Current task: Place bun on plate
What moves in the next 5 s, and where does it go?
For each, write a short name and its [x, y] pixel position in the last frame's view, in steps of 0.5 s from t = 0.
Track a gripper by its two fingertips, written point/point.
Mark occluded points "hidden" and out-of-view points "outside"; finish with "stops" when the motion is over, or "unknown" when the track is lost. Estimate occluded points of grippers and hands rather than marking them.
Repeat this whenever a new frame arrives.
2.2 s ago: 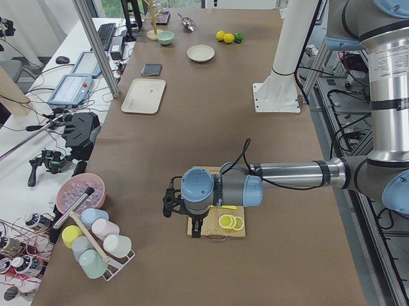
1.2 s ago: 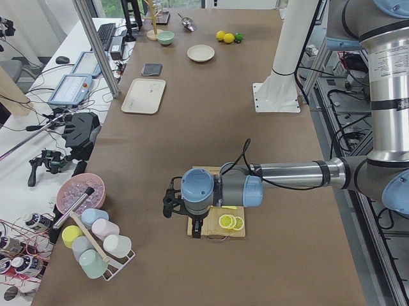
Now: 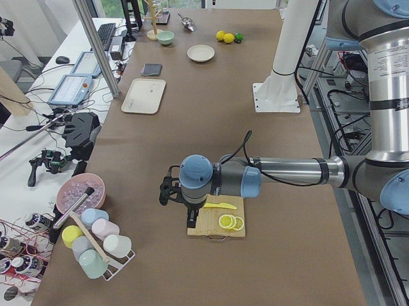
round cream plate: [201, 54] [201, 54] [201, 54] [201, 54] [201, 54] [201, 54] [201, 54] [201, 54] [200, 55] [197, 62] [194, 68]
robot's left gripper: [192, 221]/[196, 198] [175, 207]/[184, 185] [163, 202]/[174, 181] [161, 200]/[173, 180] [163, 201]/[175, 181] [164, 201]/[175, 181] [164, 201]/[176, 181] [166, 202]/[177, 182] [167, 204]/[179, 183] stops
robot's right gripper: [214, 5]/outside outside outside outside [204, 9]/[204, 6] [202, 26]/[202, 22] [199, 40]/[199, 36] [201, 47]/[201, 44] [202, 48]/[202, 47] [201, 47]/[201, 47] [197, 53]/[197, 53]

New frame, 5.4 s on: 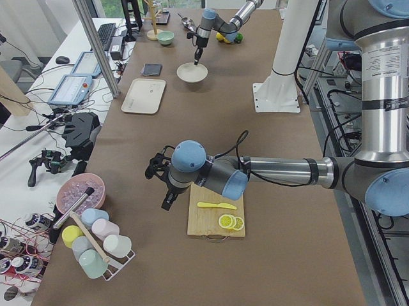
round cream plate: [192, 73] [200, 87] [205, 94] [207, 98] stops
robot's left gripper: [168, 205]/[179, 184] [168, 204]/[179, 184] [168, 204]/[180, 184] [169, 204]/[180, 183] [176, 190]/[183, 170] [186, 184]/[191, 165] [199, 183]/[202, 167] [208, 190]/[212, 174] [210, 188]/[213, 176] [211, 177]/[211, 175] [205, 149]/[205, 147]
robot's right gripper: [196, 66]/[196, 65] [204, 80]/[204, 80] [212, 87]/[212, 87] [208, 80]/[210, 77] [194, 56]/[199, 51] [192, 28]/[195, 24] [199, 9]/[199, 5] [207, 4]/outside [210, 4]/outside stops

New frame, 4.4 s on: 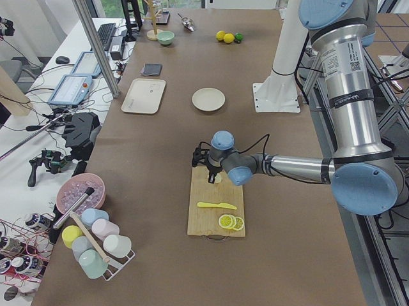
pale bun: [215, 178] hidden hidden hidden [206, 93] stops
robot's left gripper: [211, 180]/[211, 177] [207, 155]/[207, 154] [200, 118]/[200, 116] [205, 96]/[205, 94] [206, 96]/[206, 95] [208, 97]/[208, 85] [206, 98]/[206, 86] [201, 95]/[201, 82] [191, 104]/[193, 94] [177, 147]/[186, 135] [181, 204]/[190, 184]
robot's right gripper: [211, 3]/outside [212, 2]/outside [214, 2]/outside [216, 3]/outside [217, 3]/outside [217, 3]/outside [217, 3]/outside [217, 4]/outside [219, 4]/outside stops

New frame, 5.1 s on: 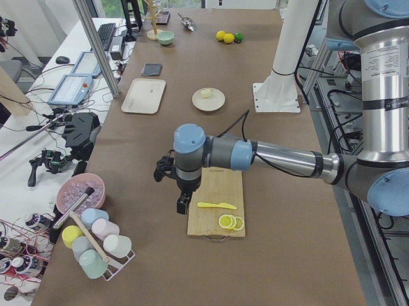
robot's left gripper: [185, 213]/[193, 193] [198, 245]/[205, 222] [201, 249]/[207, 225] [203, 251]/[208, 227] [209, 237]/[212, 213] stops

